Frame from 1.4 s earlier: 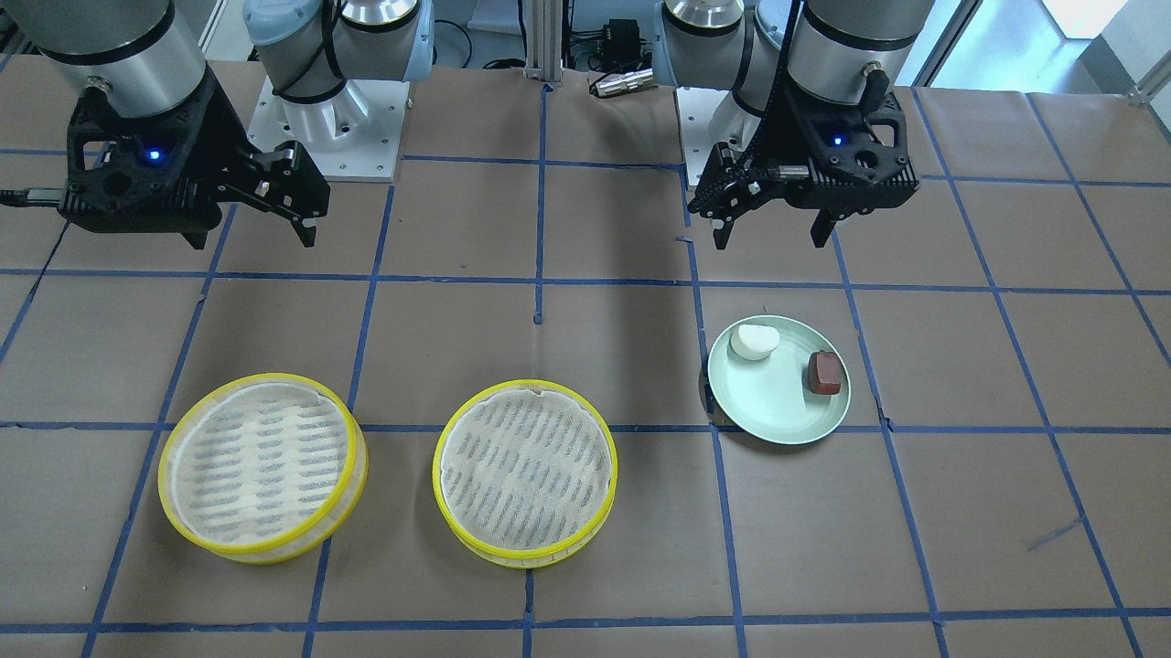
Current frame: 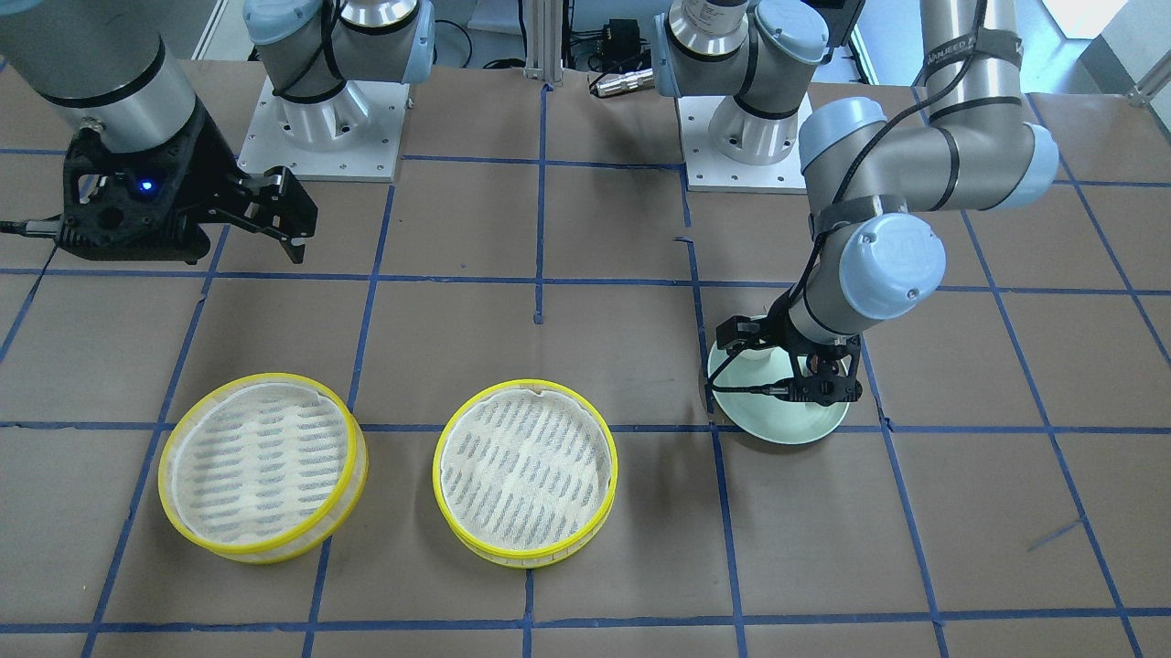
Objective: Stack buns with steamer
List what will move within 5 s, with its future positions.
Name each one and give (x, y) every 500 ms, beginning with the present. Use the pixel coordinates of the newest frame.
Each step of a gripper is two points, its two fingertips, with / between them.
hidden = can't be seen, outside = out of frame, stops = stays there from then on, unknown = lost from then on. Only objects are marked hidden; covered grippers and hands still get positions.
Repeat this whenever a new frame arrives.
white bun: hidden hidden hidden hidden hidden (552, 431) (512, 456) (473, 481) hidden hidden hidden
yellow-rimmed steamer tray: (262, 466) (262, 466) (262, 466) (262, 466) (262, 466) (261, 466) (253, 464) (245, 463) (294, 477) (354, 493) (424, 485)
robot's left gripper: (796, 346)/(731, 347) (776, 349)/(718, 350) (762, 348)/(727, 349) (752, 361)/(744, 362) (681, 405)/(675, 408) (550, 447)/(545, 449) (577, 440)/(532, 454) (725, 423)/(657, 435) (829, 393)/(761, 398) (833, 372)/(770, 372) (815, 373)/(779, 375)
robot's right gripper: (298, 255)/(203, 256) (246, 289)/(153, 287) (195, 375)/(102, 372) (197, 449)/(109, 447) (194, 465)/(119, 461) (193, 454)/(133, 454) (181, 453)/(157, 454) (164, 456)/(158, 456) (180, 469)/(173, 468) (324, 459)/(317, 456) (423, 439)/(416, 437)

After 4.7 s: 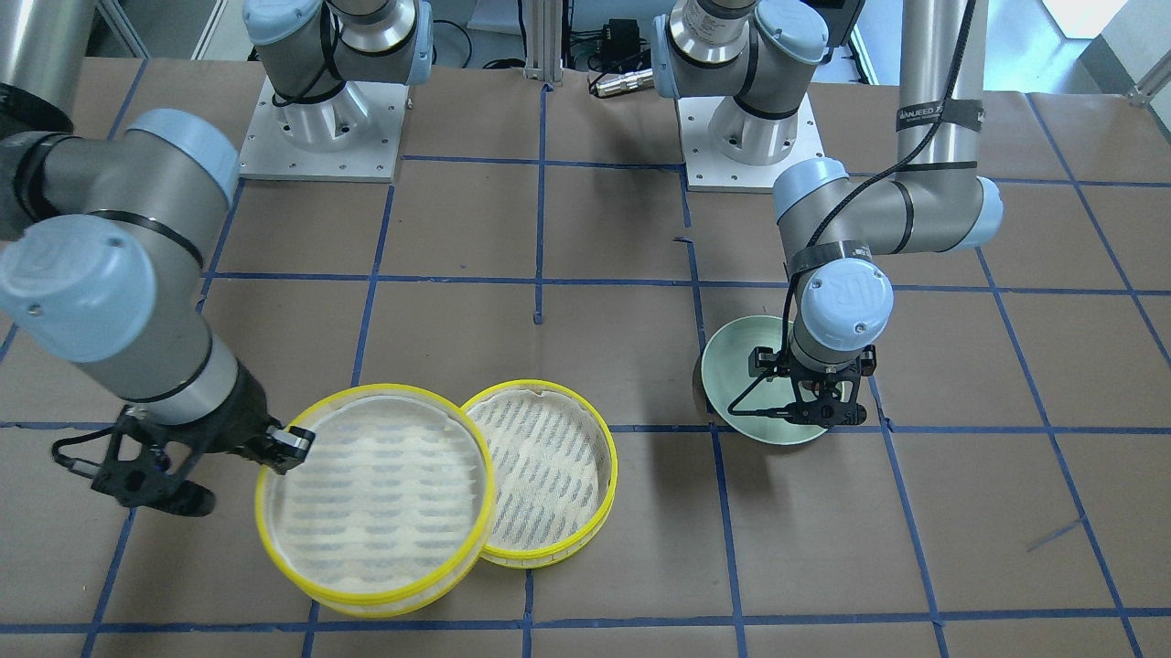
brown bun: hidden hidden (791, 390) (706, 403) (623, 411) (556, 402) (541, 433) (527, 463) (518, 466) stops
yellow-rimmed steamer tray: (375, 499) (451, 477) (521, 457) stops
robot's left gripper: (830, 372)/(769, 373) (806, 375)/(789, 376) (798, 385)/(792, 385) (698, 400)/(694, 401) (637, 422)/(635, 425) (569, 408)/(560, 420) (612, 403)/(576, 444) (624, 410)/(581, 448) (776, 400)/(704, 411) (857, 277)/(768, 282) (851, 239)/(762, 244)
robot's right gripper: (374, 450)/(367, 448) (432, 436)/(425, 434) (437, 427)/(431, 425) (439, 422)/(433, 420) (448, 422)/(424, 415) (376, 421)/(300, 406) (307, 309)/(216, 300) (311, 239)/(213, 239) (307, 237)/(208, 237) (314, 224)/(215, 225) (311, 220)/(210, 221)

